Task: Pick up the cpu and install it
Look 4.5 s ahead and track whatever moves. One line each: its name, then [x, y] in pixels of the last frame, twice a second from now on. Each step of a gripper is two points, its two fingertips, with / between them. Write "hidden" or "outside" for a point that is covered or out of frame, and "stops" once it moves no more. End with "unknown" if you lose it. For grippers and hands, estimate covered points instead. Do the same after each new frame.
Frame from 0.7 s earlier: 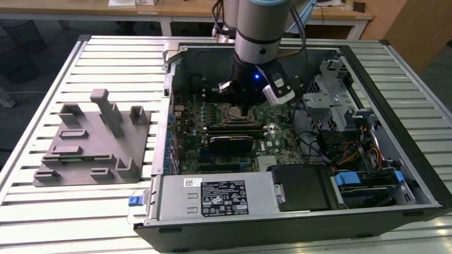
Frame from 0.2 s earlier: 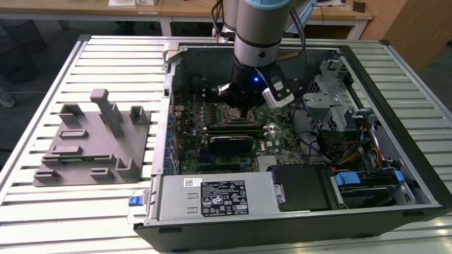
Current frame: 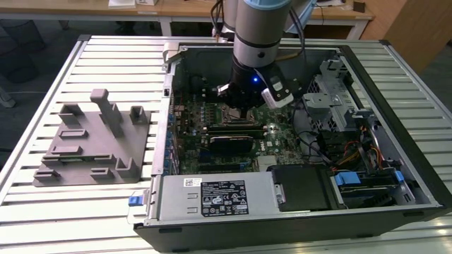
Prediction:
gripper: [242, 118]/[242, 118] [239, 118]/[239, 118] [237, 118]/[237, 118] [237, 119]/[237, 119] [237, 119]/[236, 119] [236, 121]/[236, 121] [235, 122]/[235, 122] [234, 123]/[234, 123] stops

